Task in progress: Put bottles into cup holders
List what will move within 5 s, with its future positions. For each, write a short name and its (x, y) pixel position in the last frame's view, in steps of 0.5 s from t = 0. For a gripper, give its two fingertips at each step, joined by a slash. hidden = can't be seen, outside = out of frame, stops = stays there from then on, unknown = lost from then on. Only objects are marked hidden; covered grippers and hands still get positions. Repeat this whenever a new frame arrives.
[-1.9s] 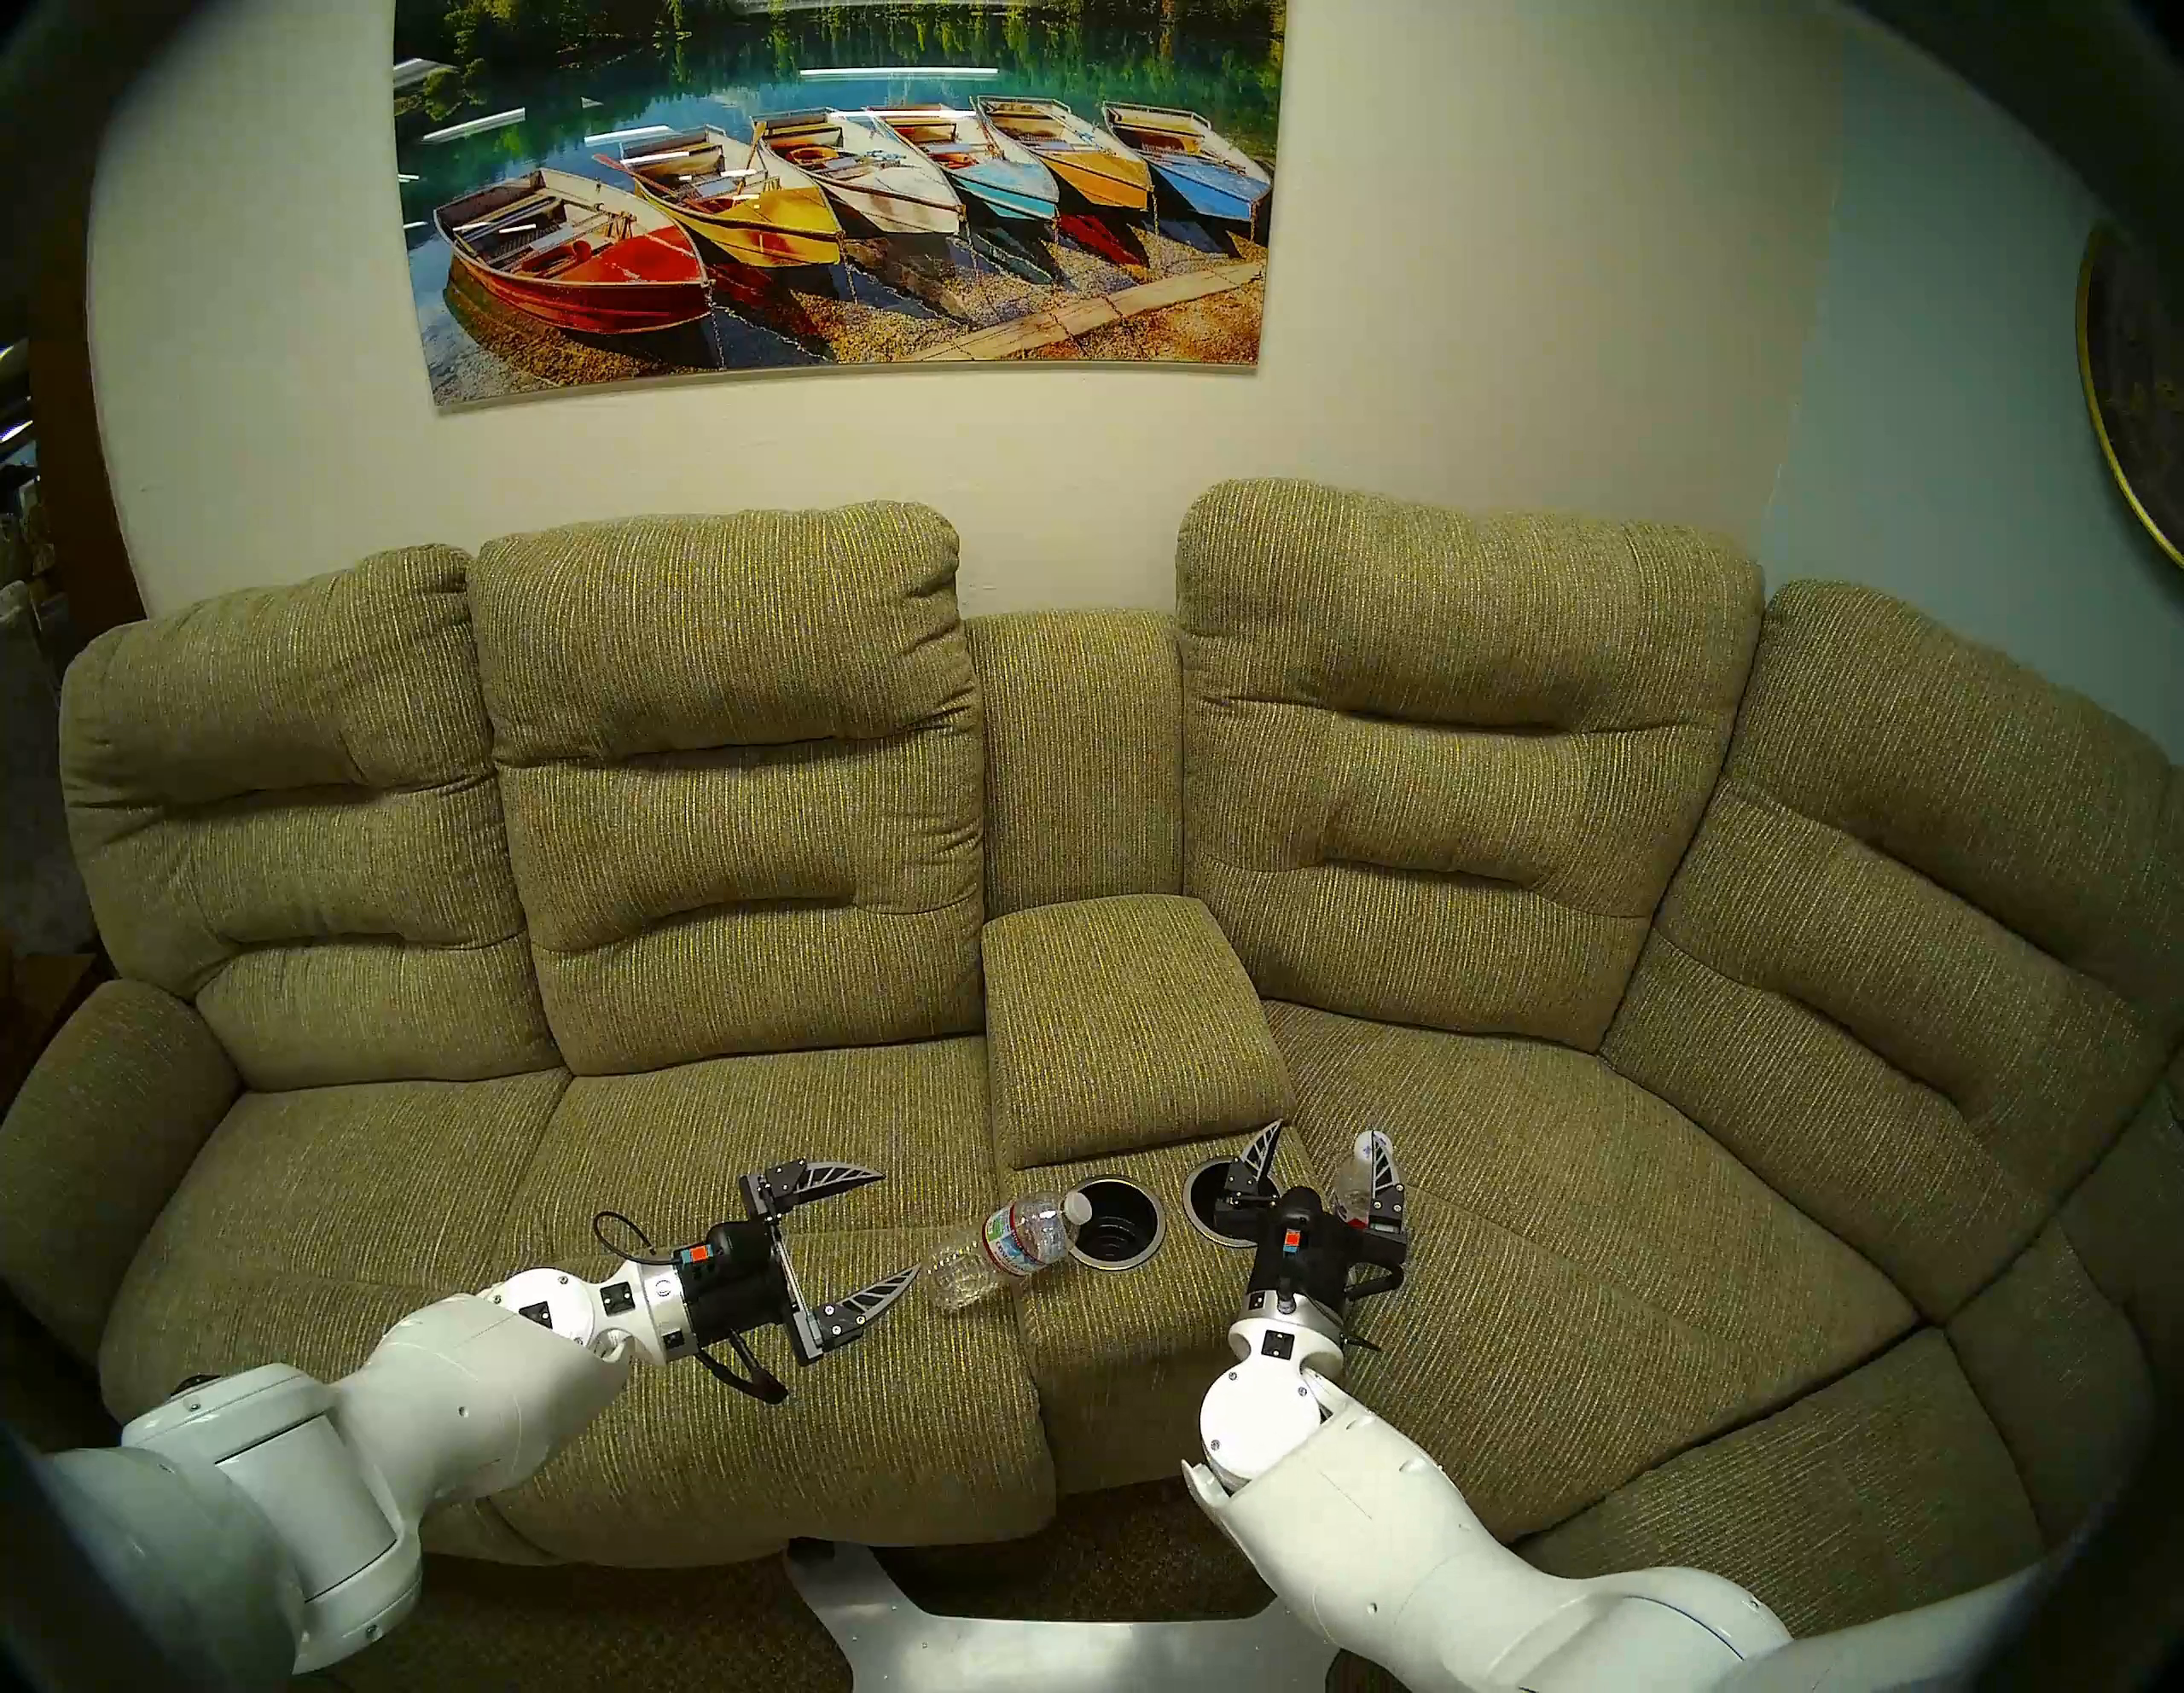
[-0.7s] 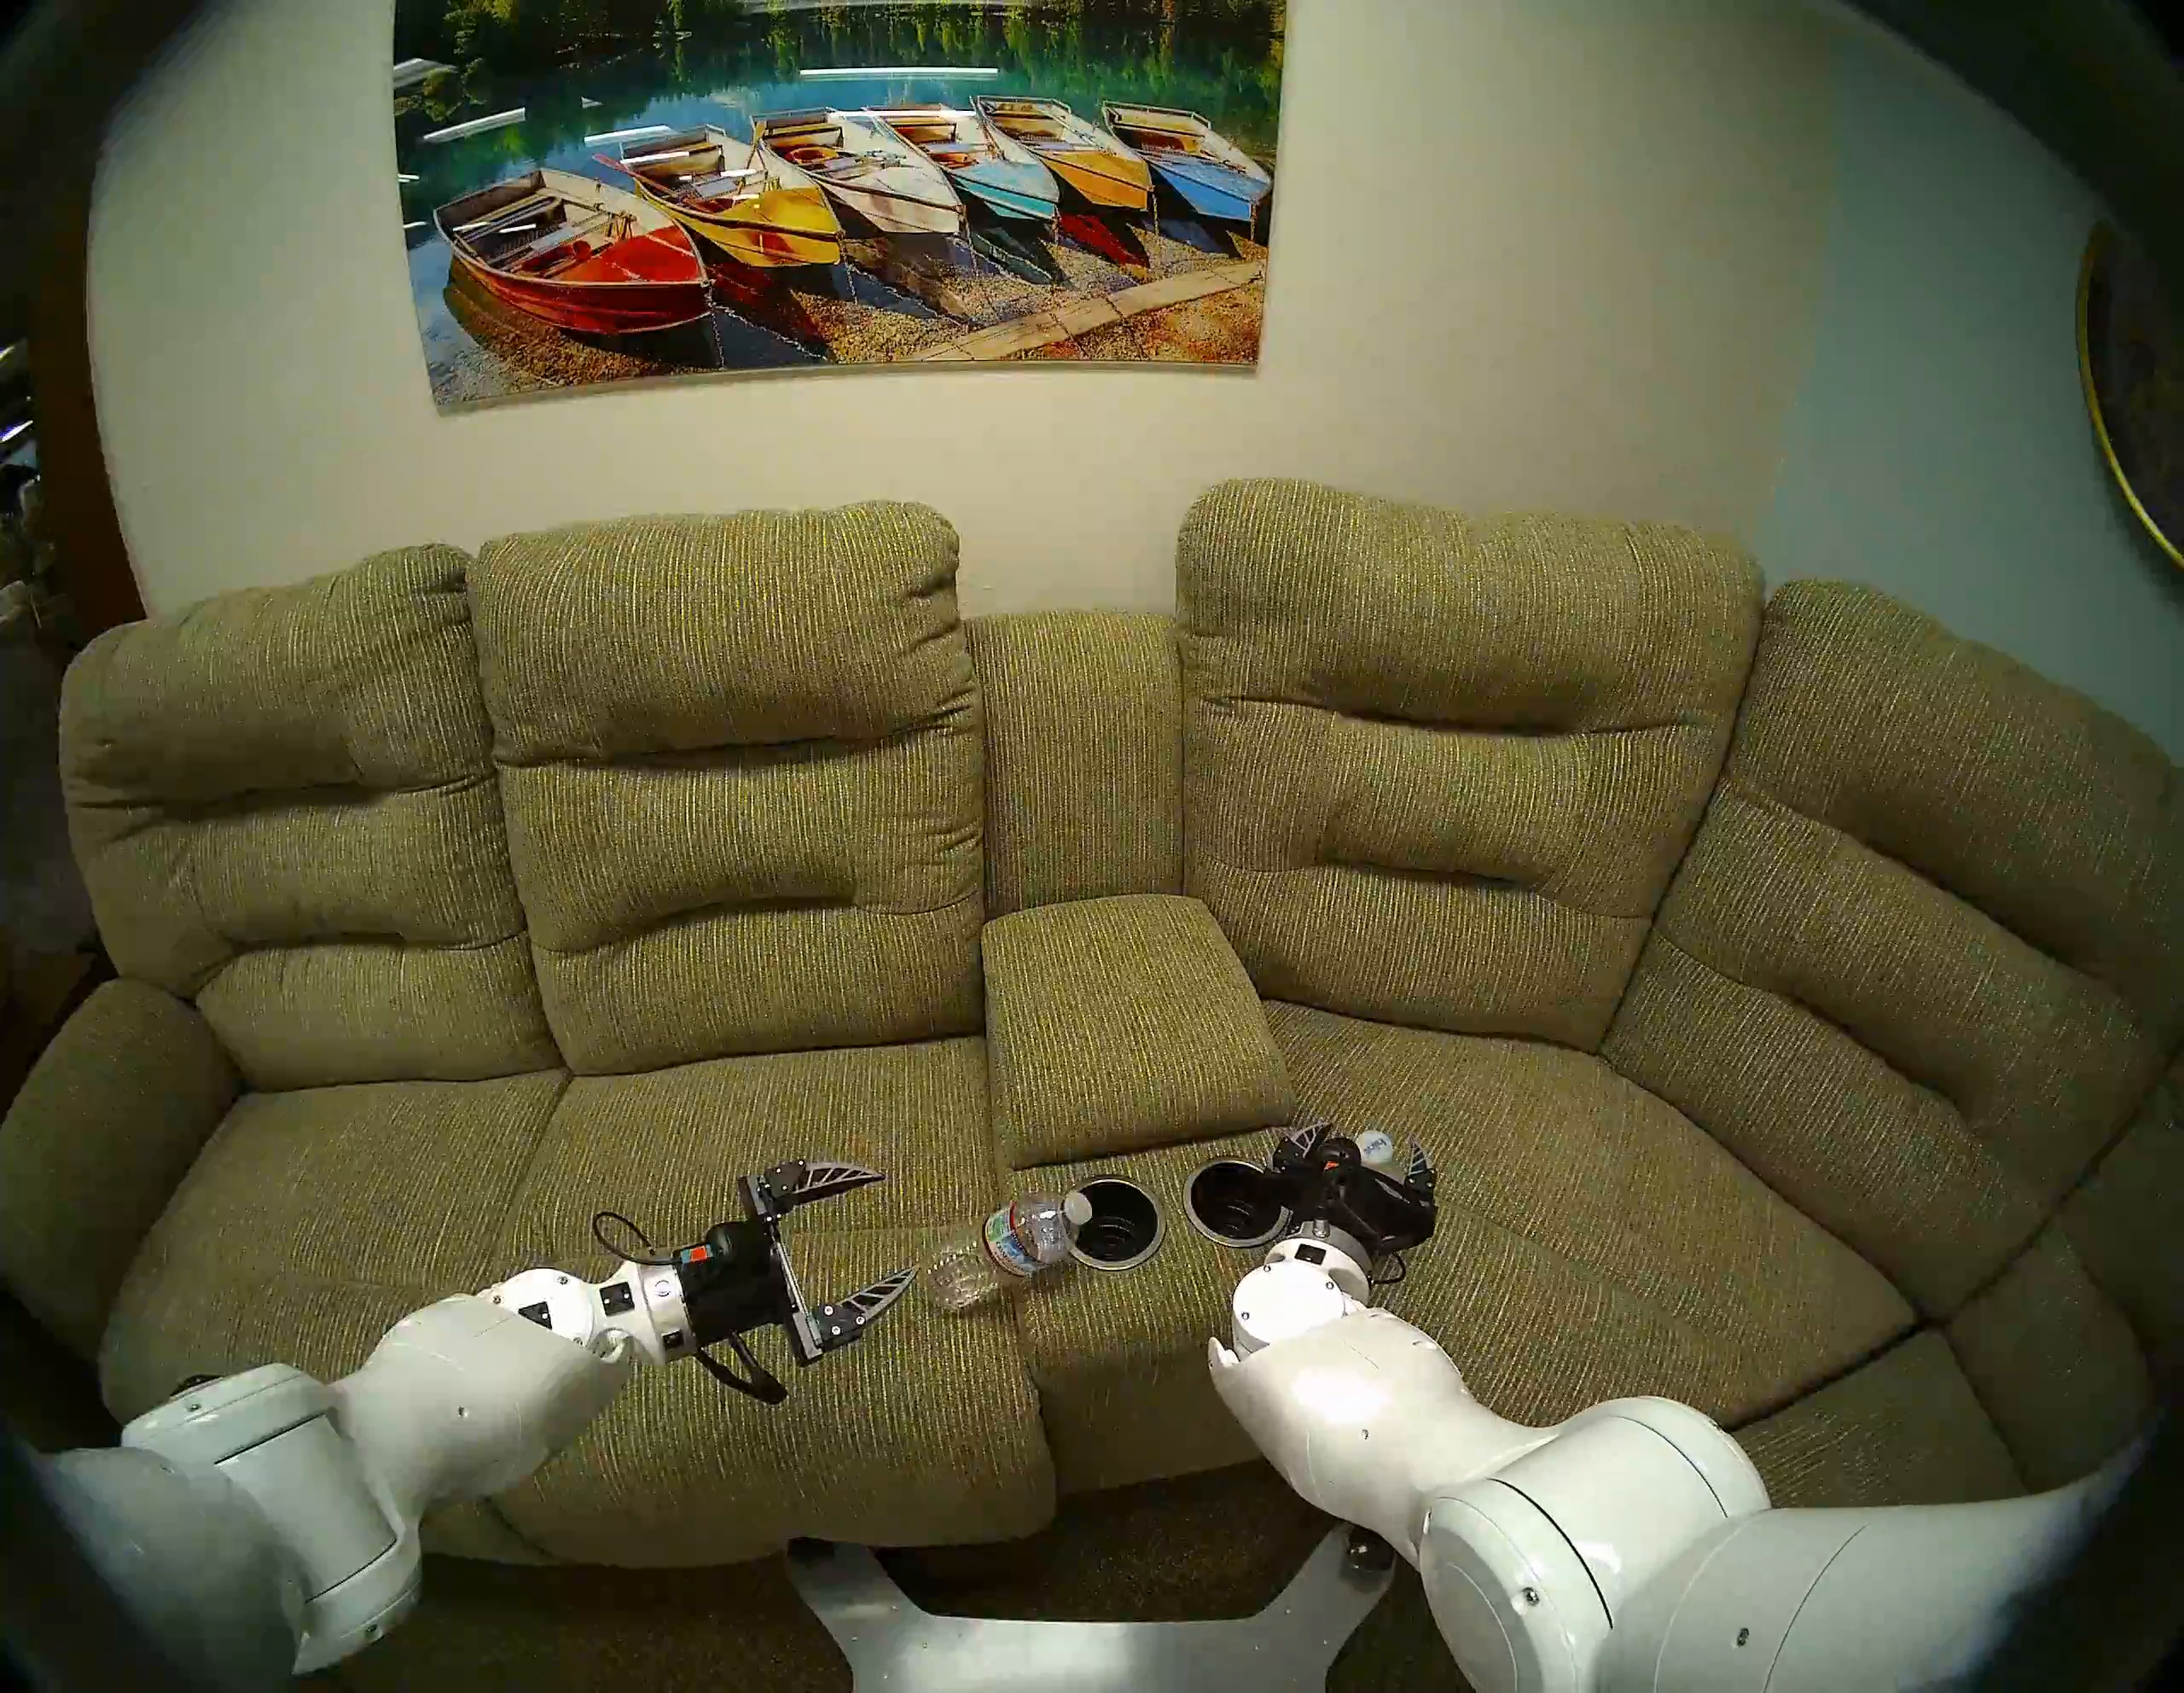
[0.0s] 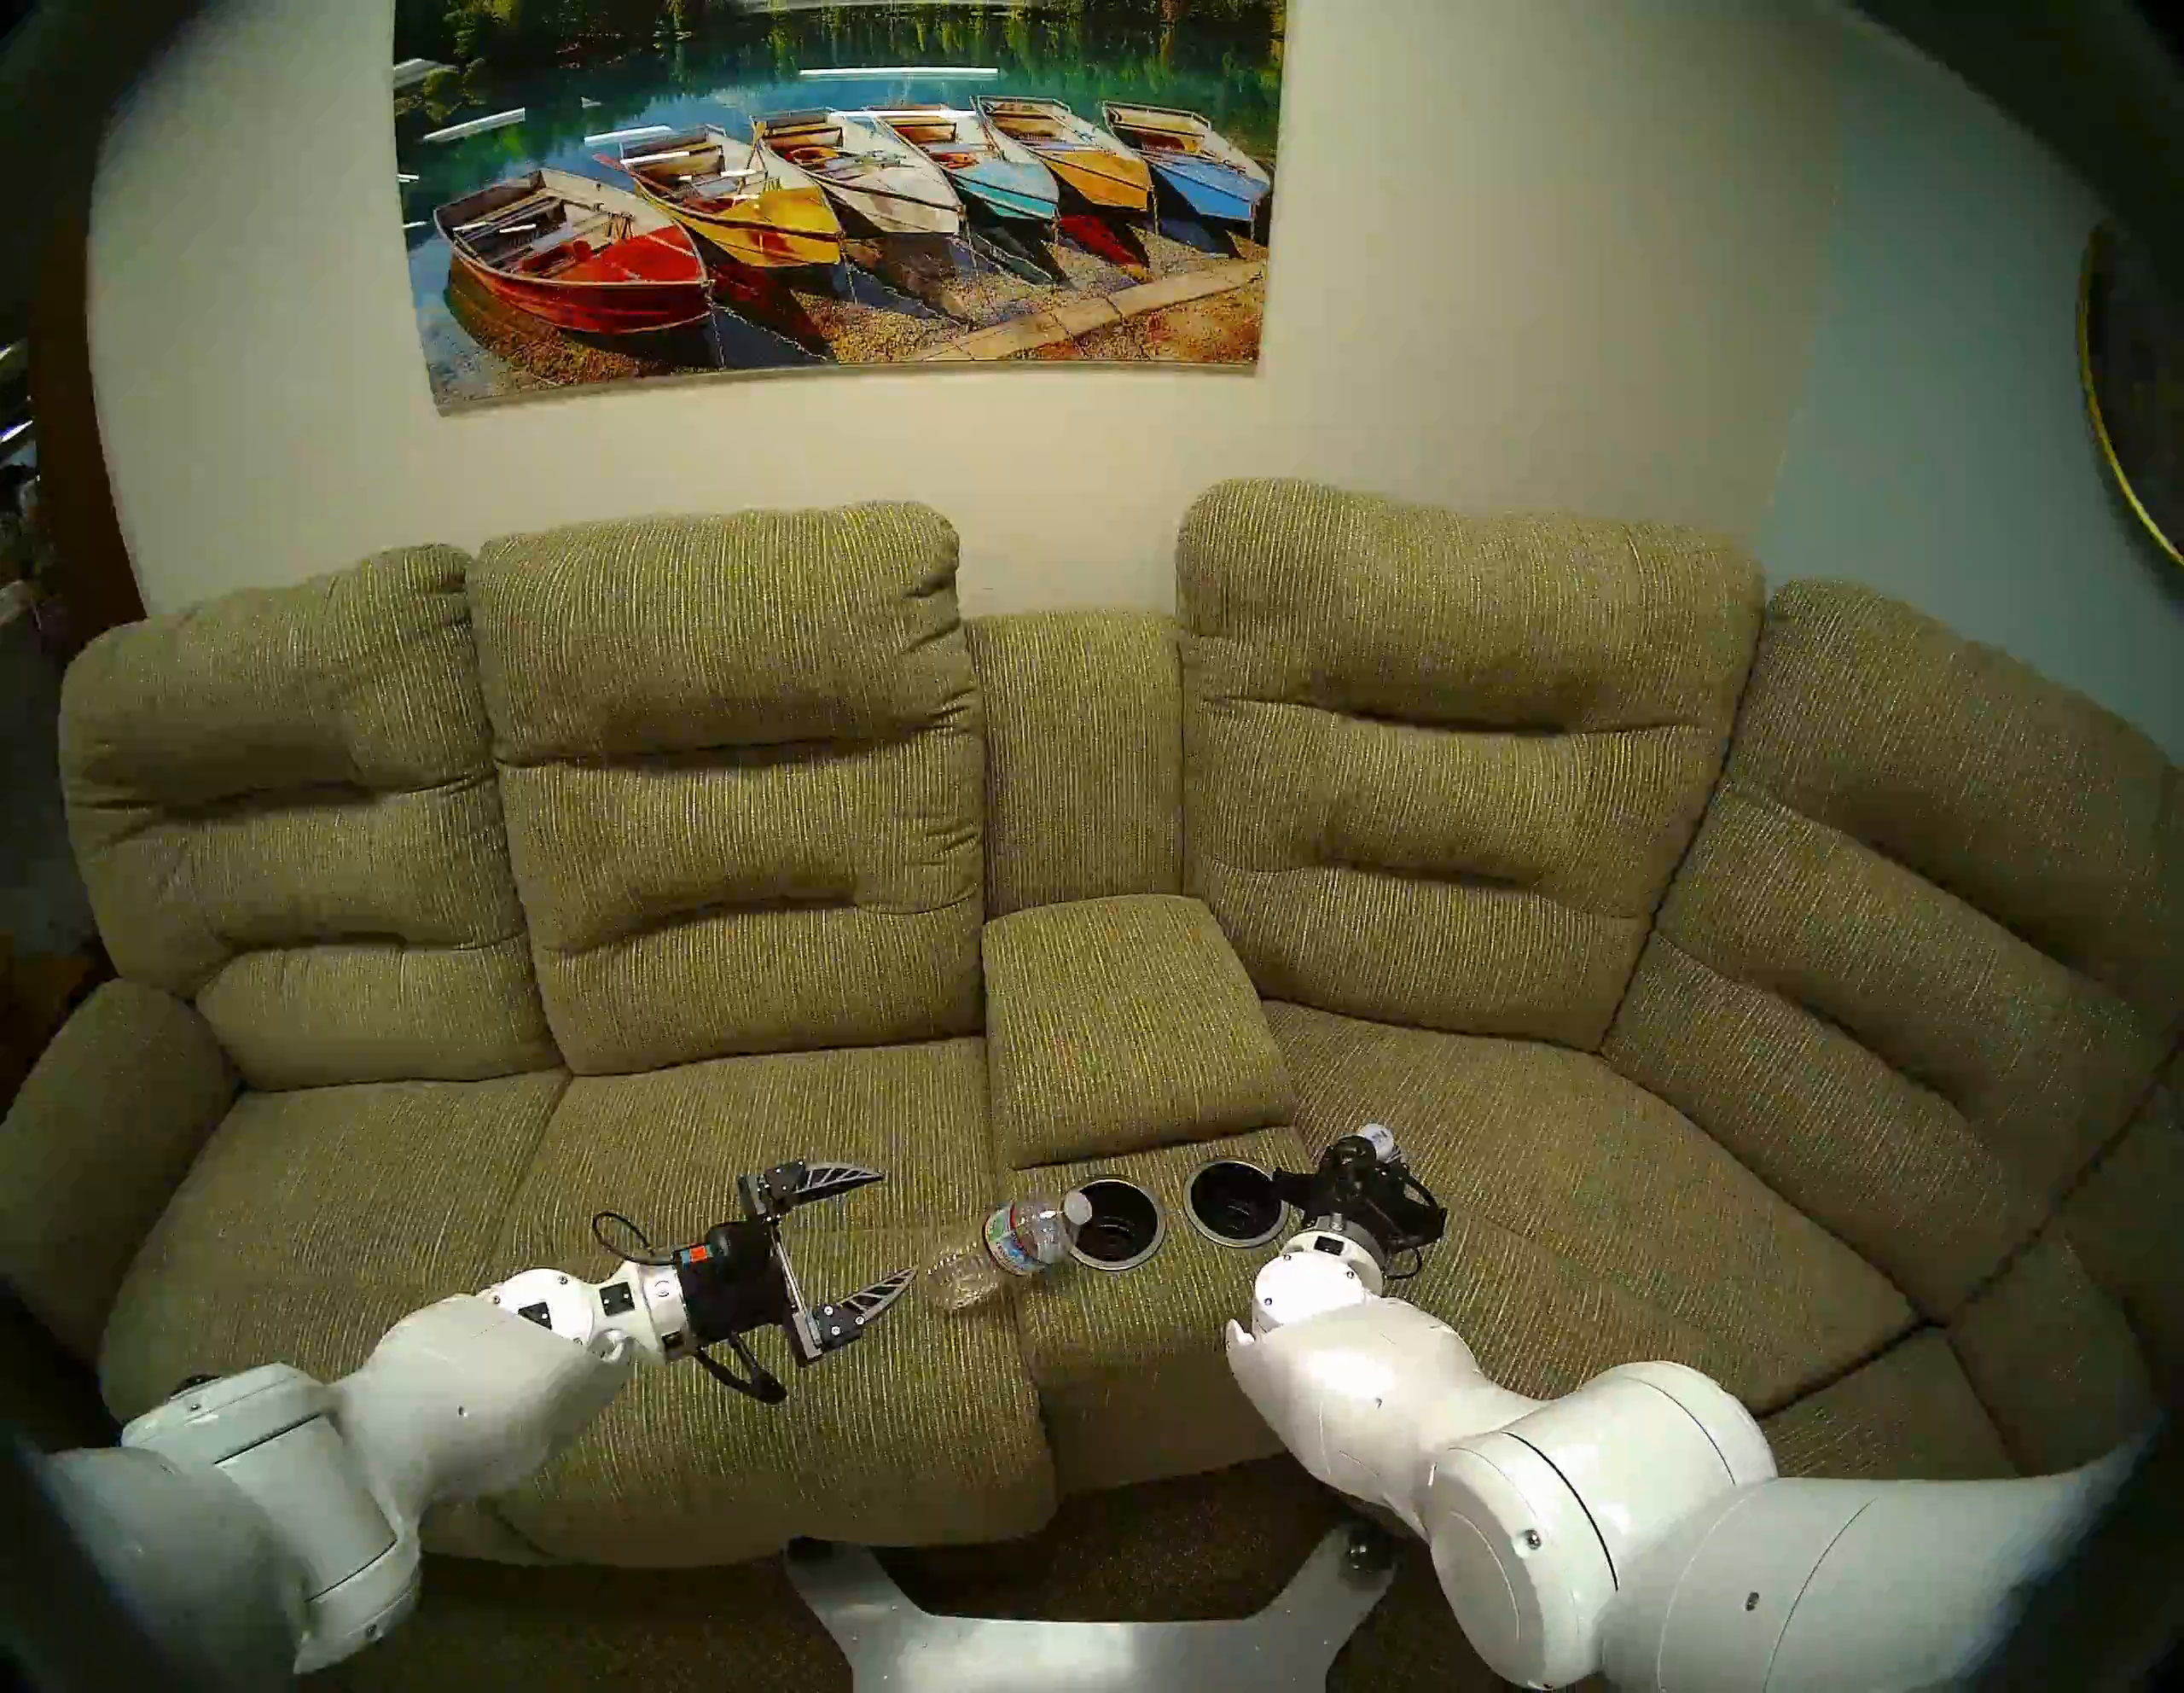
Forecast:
clear water bottle: (1365, 1195) (1357, 1180) (1289, 1134) (1276, 1143) (1276, 1166) (1257, 1175) stops
robot's right gripper: (1393, 1140)/(1359, 1133) (1394, 1141)/(1371, 1129) (1310, 1073)/(1286, 1061) (1314, 1096)/(1289, 1086) (1320, 1125)/(1295, 1115) (1315, 1167)/(1290, 1157) (1271, 1138)/(1245, 1127) (1263, 1149)/(1238, 1141) (1262, 1122)/(1238, 1114) (1292, 1133)/(1269, 1123) (1309, 1146)/(1225, 1114)

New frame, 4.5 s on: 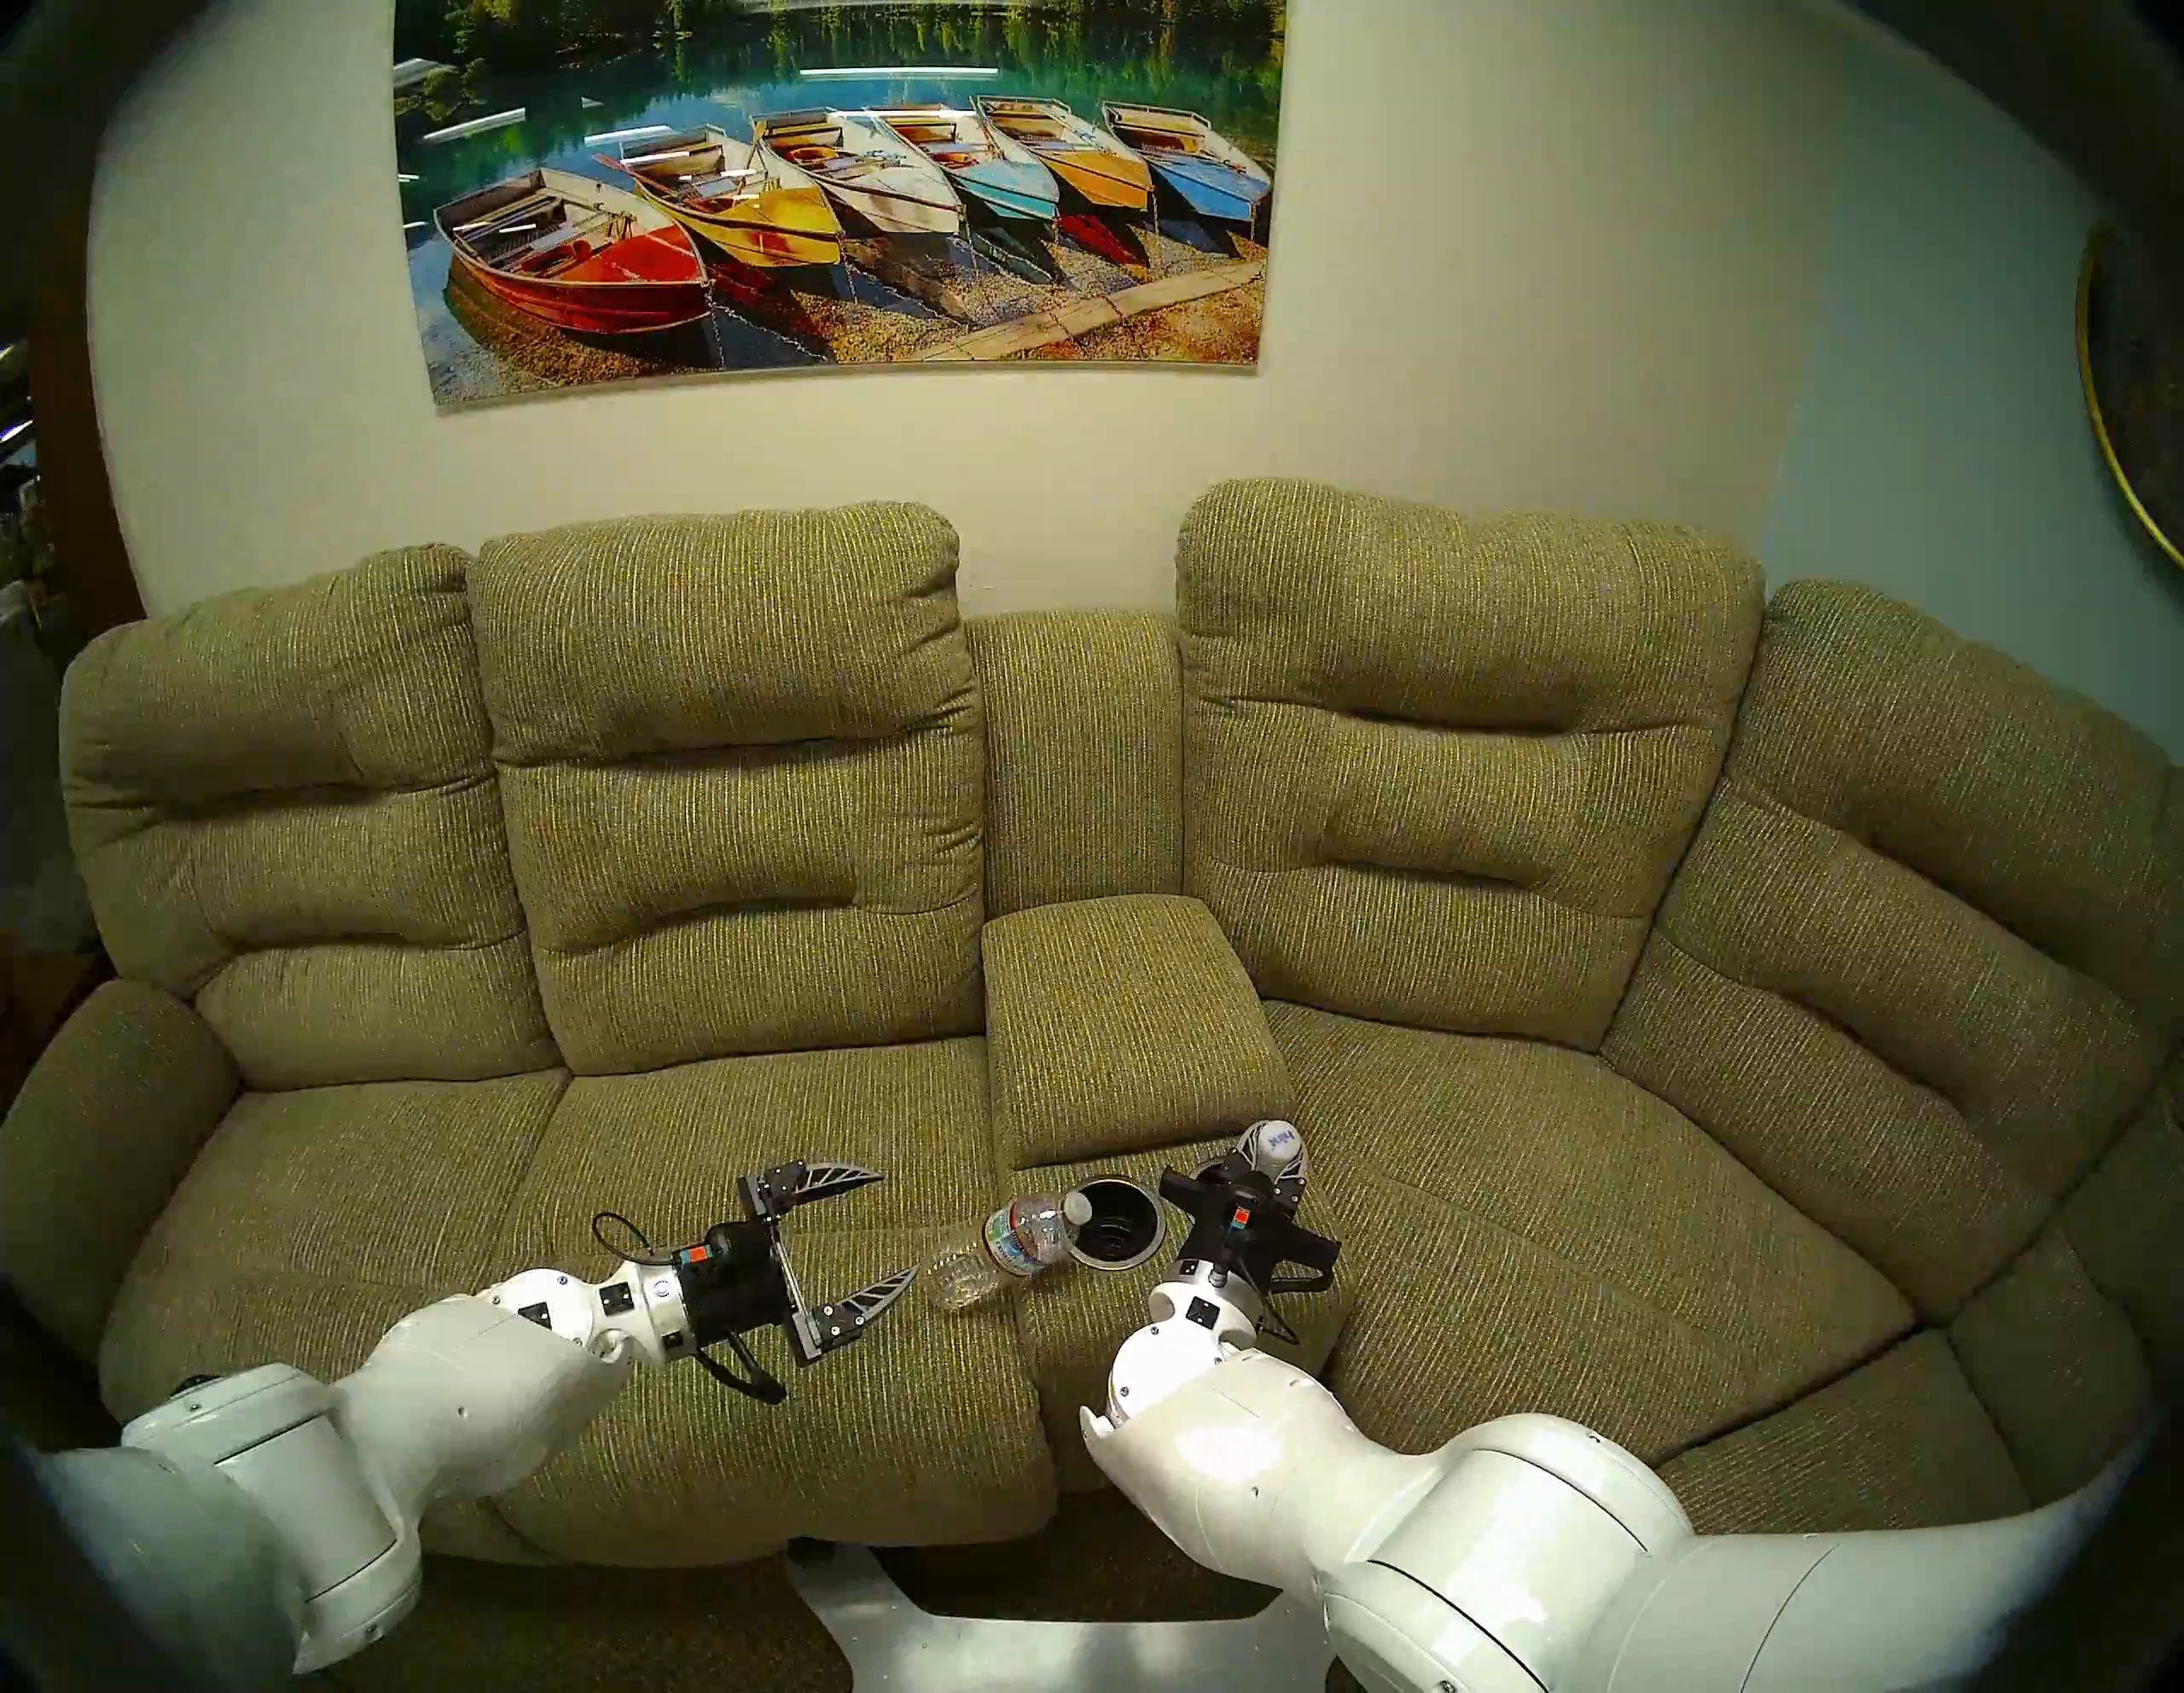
robot's left gripper: (882, 1180)/(919, 1265) (882, 1180)/(919, 1265) (882, 1180)/(919, 1265) (882, 1180)/(919, 1265) (889, 1189)/(923, 1276) (946, 1174)/(973, 1259) (992, 1141)/(1020, 1217) (1026, 1168)/(1052, 1245) (1041, 1182)/(1067, 1259) (1023, 1213)/(1041, 1271) (1018, 1193)/(1029, 1229)
robot's right gripper: (1292, 1133)/(1269, 1123) (1309, 1146)/(1225, 1114) (1341, 1099)/(1257, 1066) (1381, 1109)/(1295, 1078) (1403, 1106)/(1314, 1072) (1438, 1127)/(1347, 1088) (1453, 1143)/(1362, 1099) stops

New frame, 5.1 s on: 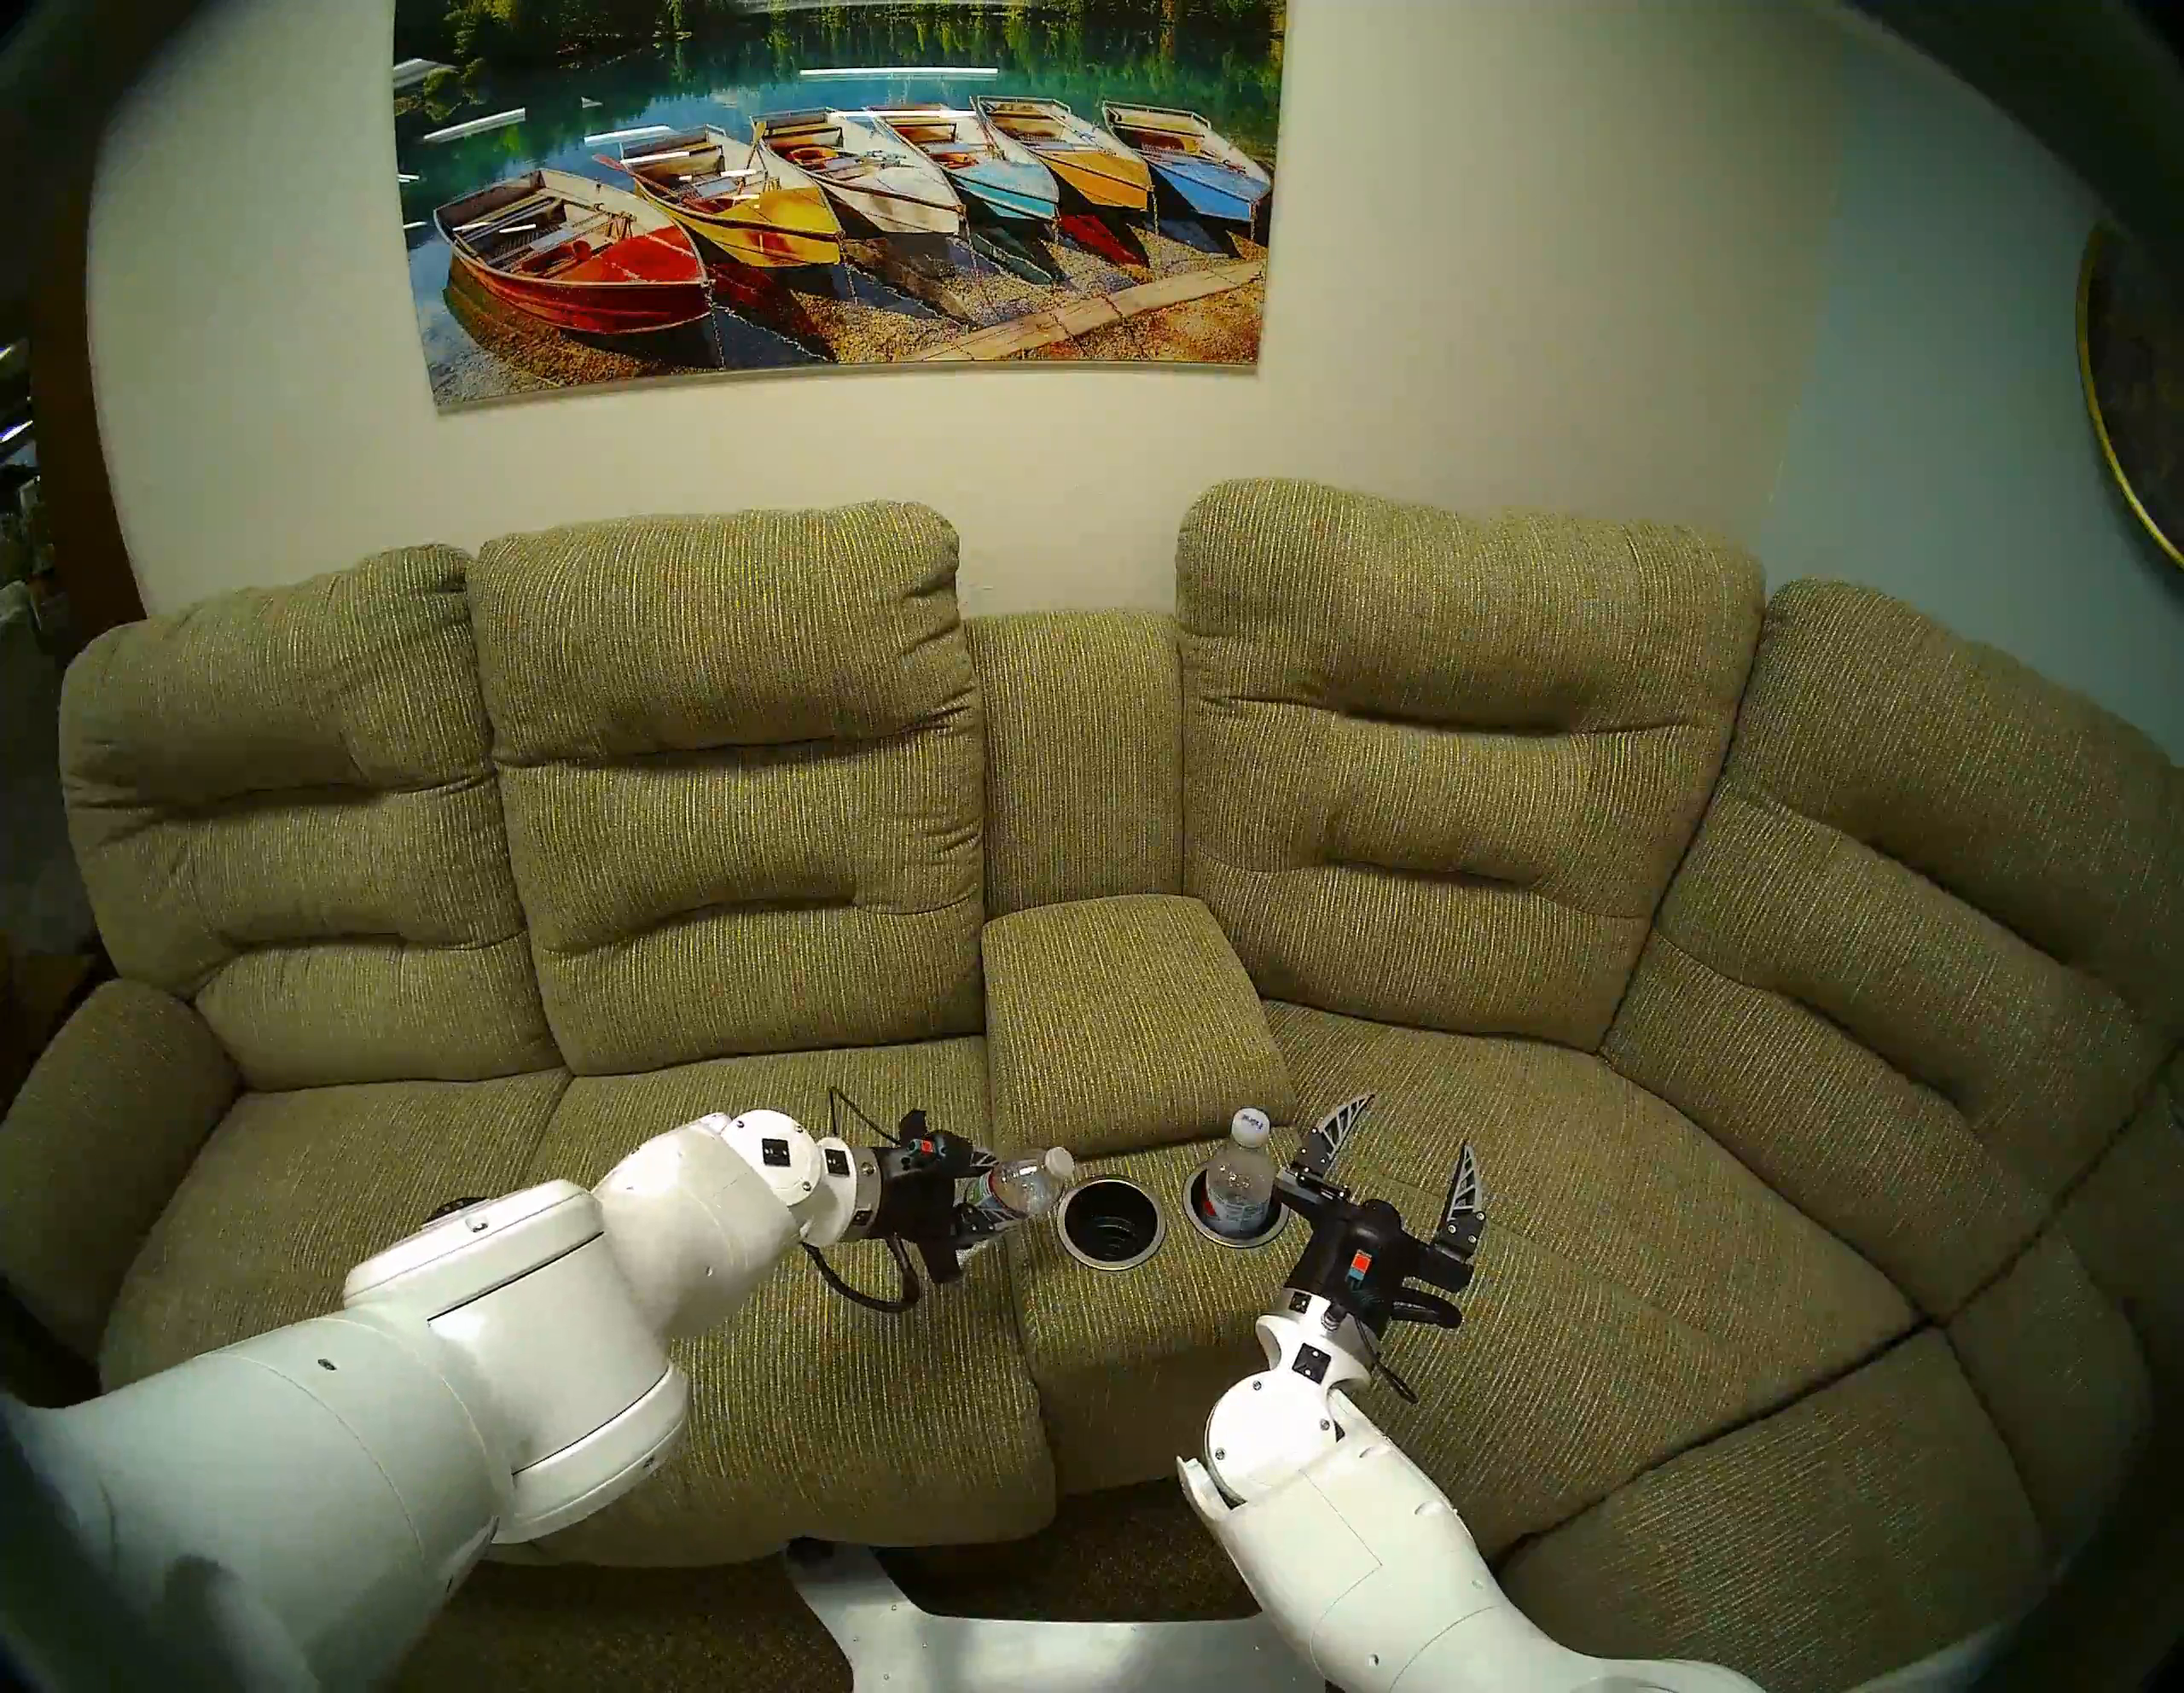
clear water bottle: (993, 1205) (1024, 1143) (1085, 1120) (1102, 1140) (1106, 1155) (1111, 1144) (1117, 1132) (1125, 1133) (1132, 1139) stops
robot's left gripper: (1016, 1177)/(1027, 1214) (1046, 1111)/(1056, 1145) (1106, 1084)/(1119, 1116) (1121, 1108)/(1135, 1135) (1121, 1132)/(1138, 1157) (1128, 1122)/(1146, 1146) (1131, 1102)/(1149, 1126) (1143, 1099)/(1159, 1124) (1154, 1110)/(1170, 1135) stops

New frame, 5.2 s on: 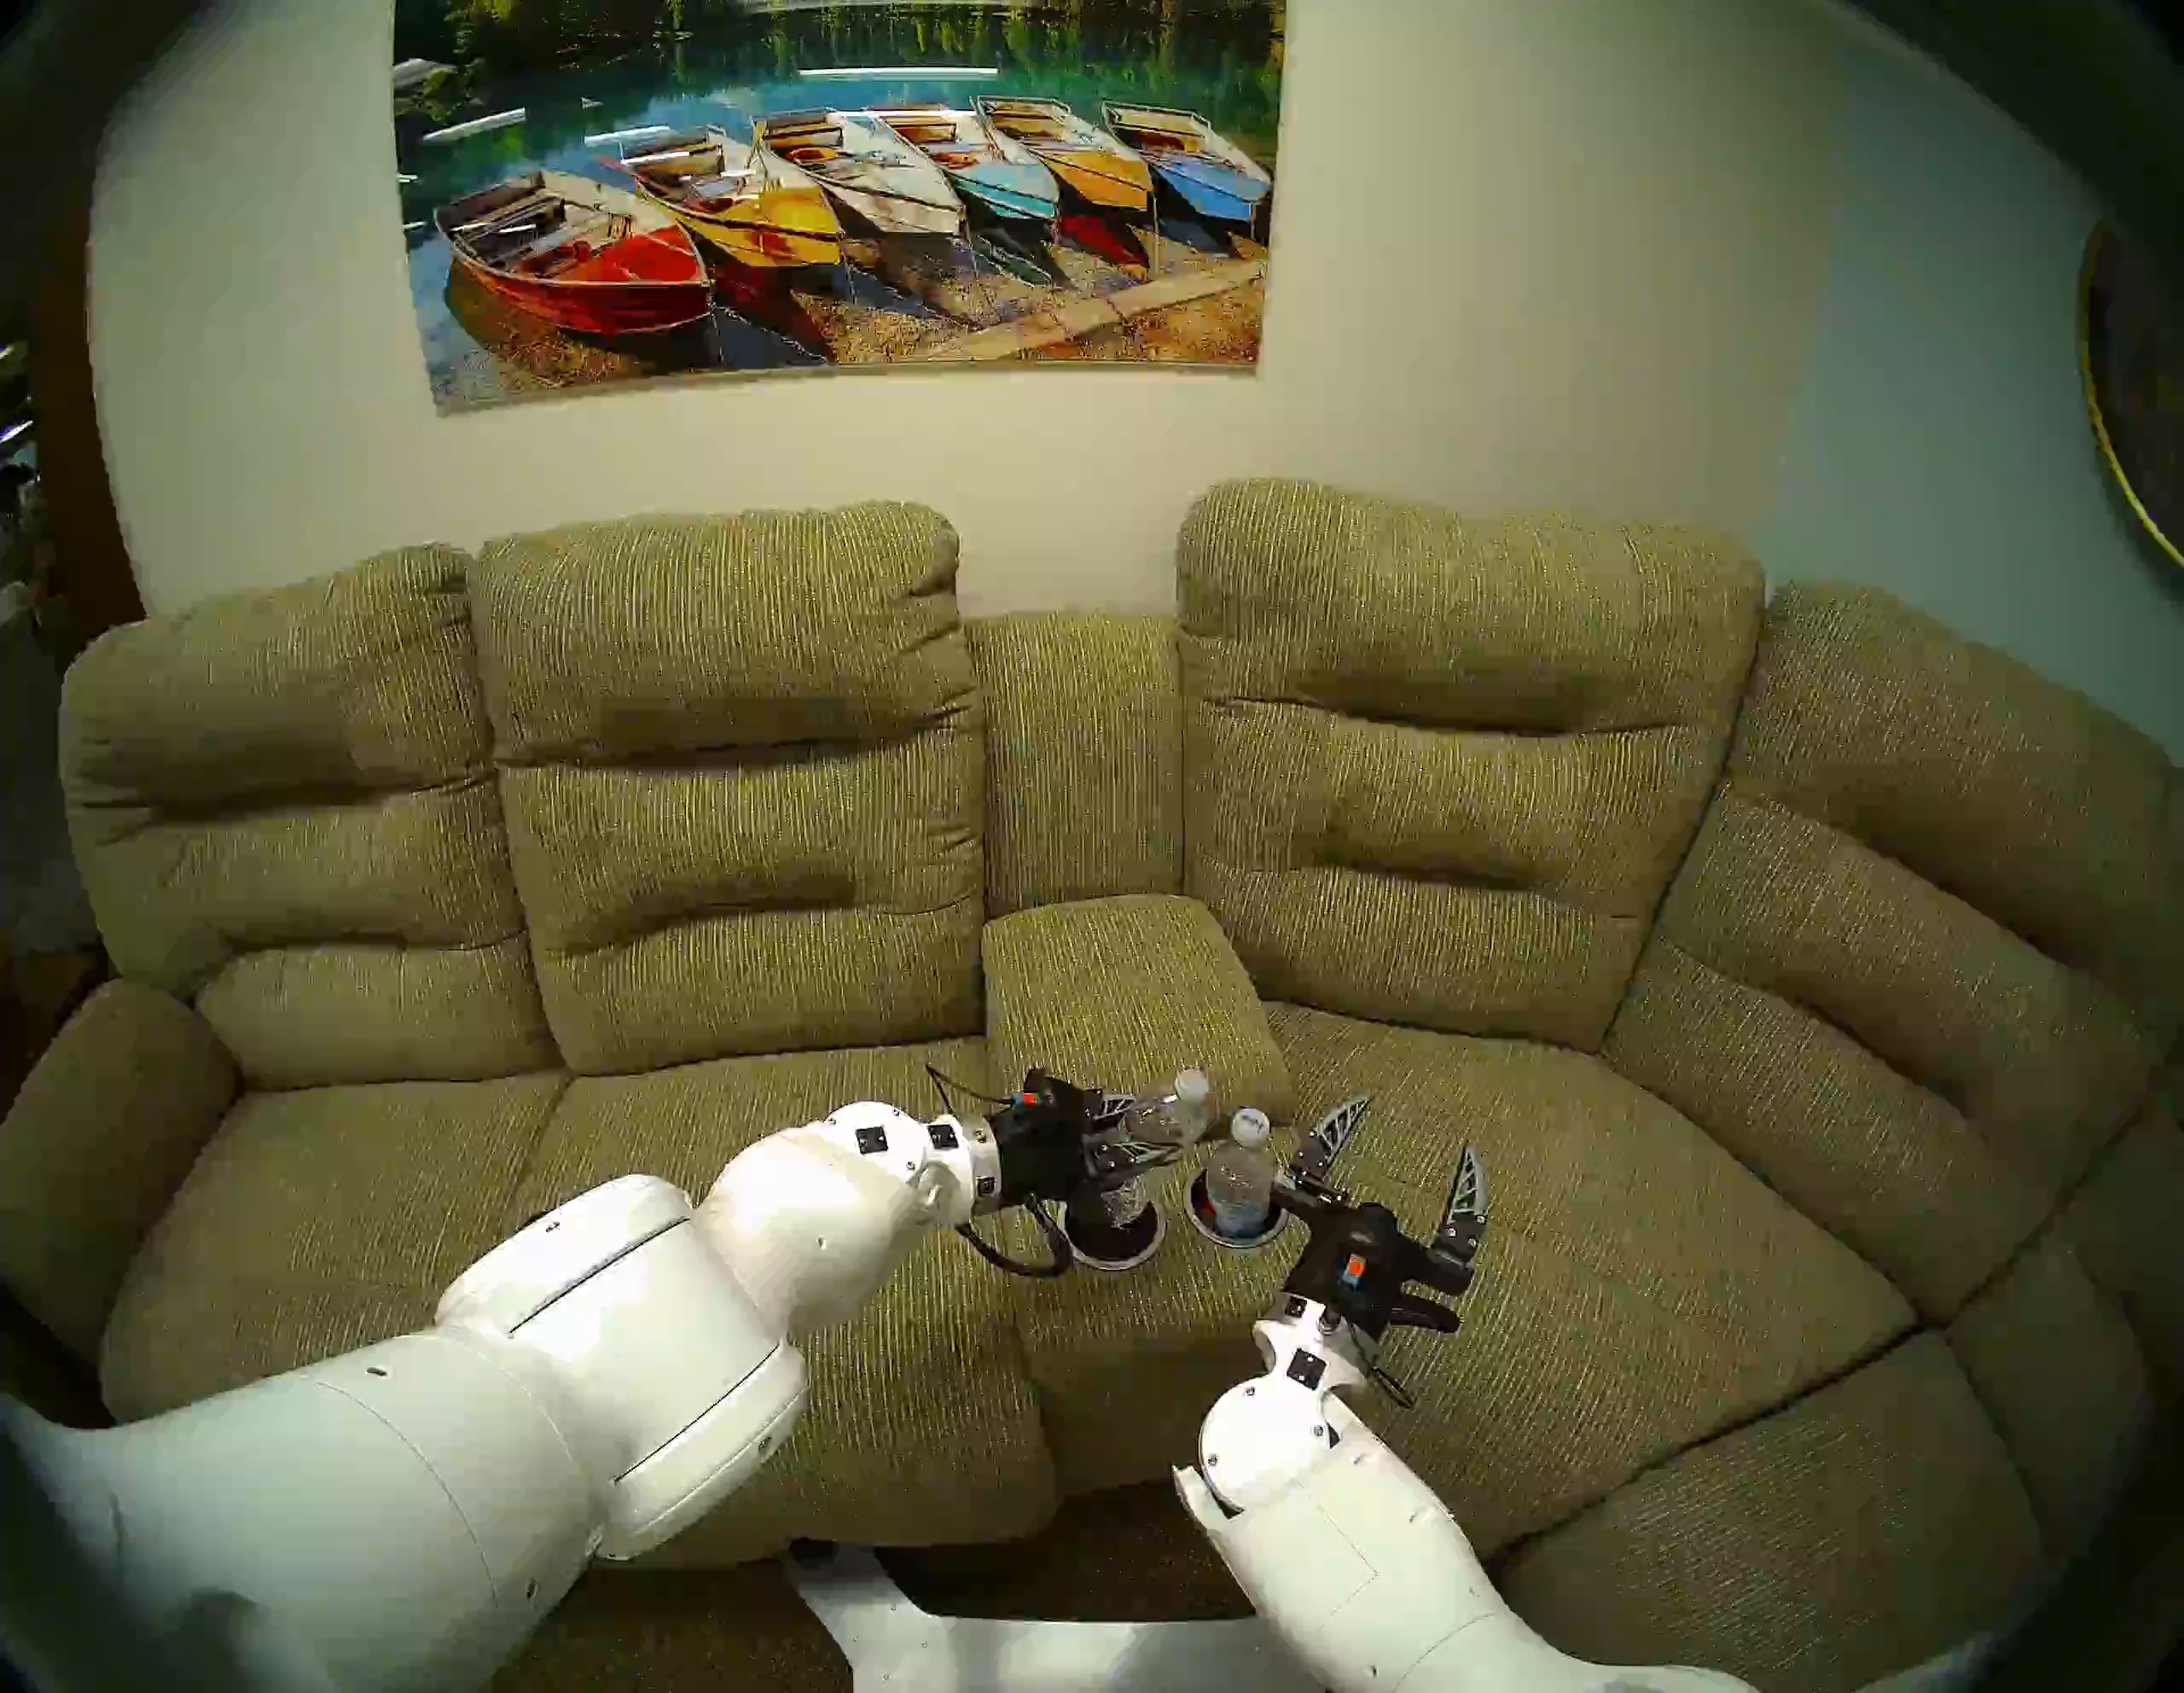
clear water bottle: (1140, 1147) (1139, 1164) (1136, 1181) (1139, 1187) (1142, 1188) (1136, 1194) (1106, 1204) stops
robot's left gripper: (1163, 1116)/(1177, 1141) (1161, 1139)/(1174, 1165) (1153, 1161)/(1165, 1189) (1156, 1166)/(1168, 1194) (1159, 1168)/(1170, 1197) (1161, 1170)/(1172, 1200) (1152, 1144)/(1182, 1229) (1150, 1144)/(1179, 1232) (1141, 1134)/(1168, 1218) (1150, 1141)/(1165, 1193) (1149, 1142)/(1161, 1189)

